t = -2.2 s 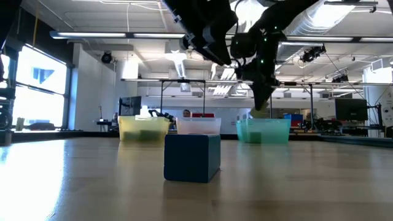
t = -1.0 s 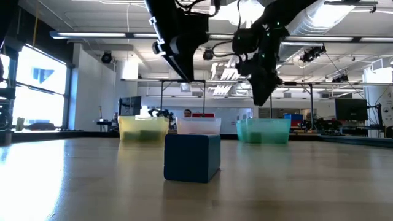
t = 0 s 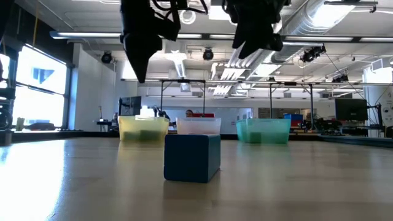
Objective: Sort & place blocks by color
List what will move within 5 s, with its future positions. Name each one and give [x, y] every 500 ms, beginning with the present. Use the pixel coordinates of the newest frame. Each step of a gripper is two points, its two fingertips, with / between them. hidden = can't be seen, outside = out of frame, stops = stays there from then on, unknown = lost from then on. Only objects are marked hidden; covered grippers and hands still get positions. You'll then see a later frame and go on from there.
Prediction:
blue block: [192, 158] [192, 158] [192, 158] [192, 158] [192, 158] [192, 158] [192, 158] [195, 153] [196, 137] [184, 112] [168, 84]
robot's left gripper: [142, 79]/[144, 82] [130, 73]/[130, 77] [117, 73]/[117, 76] [100, 73]/[105, 73] [96, 72]/[104, 72] [102, 73]/[111, 72] [103, 73]/[112, 73] [103, 73]/[112, 72] [104, 73]/[110, 72] [121, 72]/[125, 71] [128, 53]/[132, 52]
robot's right gripper: [235, 51]/[240, 59] [240, 31]/[245, 43] outside/[228, 16] outside [235, 15]/[204, 22] [240, 110]/[202, 107] [222, 121]/[184, 115] [216, 163]/[189, 154] [200, 156]/[196, 155] [178, 116]/[177, 116] [160, 88]/[161, 88]

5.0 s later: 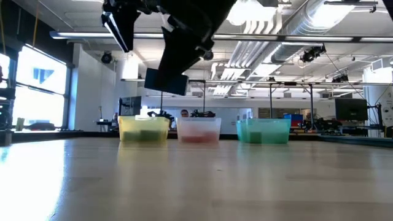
blue block: [166, 82] [160, 79] [158, 81] [154, 90] [148, 102] [146, 114] [149, 135] stops
robot's left gripper: [128, 52]/[131, 51] [126, 54]/[130, 53] [118, 60]/[124, 60] [117, 61]/[122, 61] [118, 61]/[123, 61] [118, 61]/[124, 61] [120, 52]/[125, 50] [119, 9]/[122, 2] [106, 21]/[105, 12] [98, 42]/[93, 32] [100, 51]/[95, 42]
robot's right gripper: [159, 87]/[160, 86] [150, 79]/[151, 79] [154, 77]/[155, 78] [149, 84]/[150, 84] [144, 97]/[145, 97] [146, 98]/[150, 99] [152, 94]/[156, 95] [154, 72]/[158, 75] [147, 29]/[151, 34] [149, 23]/[154, 29] [180, 14]/[183, 19]

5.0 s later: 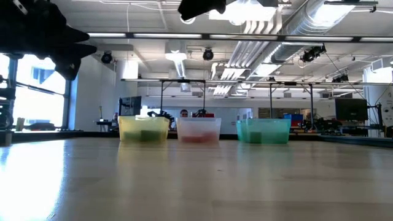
robot's left gripper: [99, 52]/[94, 43] [104, 56]/[100, 50] stops
robot's right gripper: [178, 15]/[181, 20] [215, 20]/[216, 24] [256, 40]/[257, 44] [285, 63]/[286, 67] [297, 72]/[297, 78] [299, 64]/[298, 69] stops

